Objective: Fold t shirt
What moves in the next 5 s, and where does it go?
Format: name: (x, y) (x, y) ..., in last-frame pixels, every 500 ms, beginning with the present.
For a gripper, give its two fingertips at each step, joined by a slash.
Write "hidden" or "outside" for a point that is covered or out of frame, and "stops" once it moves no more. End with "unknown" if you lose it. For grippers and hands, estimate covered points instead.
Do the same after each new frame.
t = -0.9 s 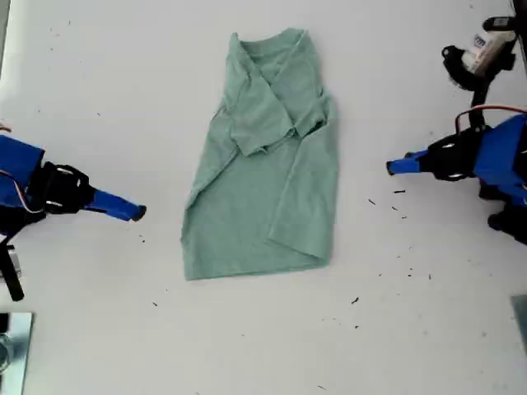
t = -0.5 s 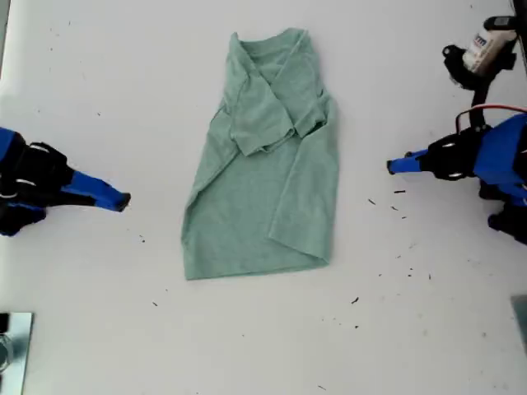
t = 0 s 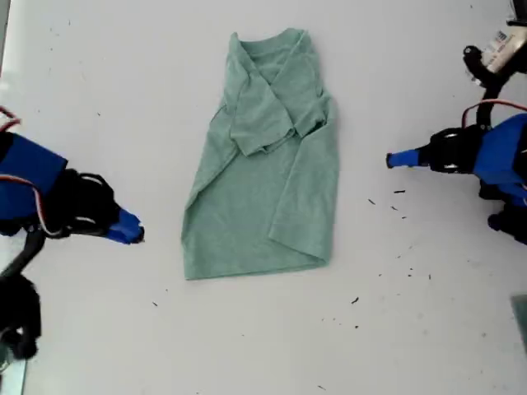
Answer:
robot's left gripper: (135, 240)/(135, 240) (156, 248)/(179, 248) (169, 233)/(197, 233) (186, 235)/(187, 235) (187, 214)/(187, 214) (265, 227)/(265, 227) (278, 223)/(298, 227) (165, 193)/(173, 191) (131, 200)/(137, 197) (219, 229)/(243, 233) (233, 257)/(256, 264)
robot's right gripper: (407, 162)/(395, 161) (405, 168)/(394, 165) (405, 171)/(393, 168) (404, 173)/(393, 170) (404, 173)/(393, 170) (404, 174)/(393, 171) (404, 176)/(392, 175) (406, 182)/(395, 180) (405, 184)/(397, 183) (365, 216)/(327, 225) (344, 237)/(308, 247)

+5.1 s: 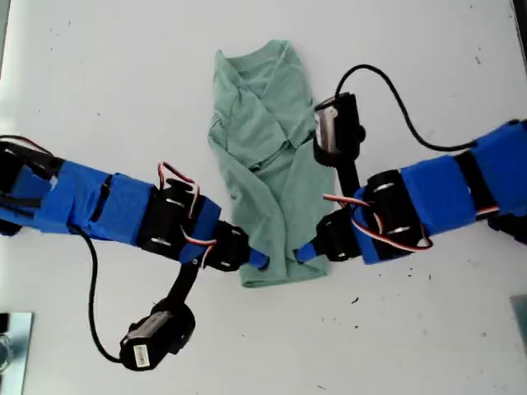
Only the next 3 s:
green t-shirt: (275, 164) (275, 162) (273, 157) (271, 151) (271, 129) stops
robot's left gripper: (236, 259)/(259, 266) (248, 265)/(249, 266) (259, 299)/(259, 299) (259, 203)/(260, 203) (240, 108)/(250, 108) (138, 64)/(158, 50) (147, 189)/(151, 186)
robot's right gripper: (342, 239)/(307, 248) (331, 245)/(330, 245) (325, 264)/(323, 265) (293, 159)/(292, 159) (297, 84)/(286, 88) (429, 19)/(394, 6) (407, 142)/(388, 134)

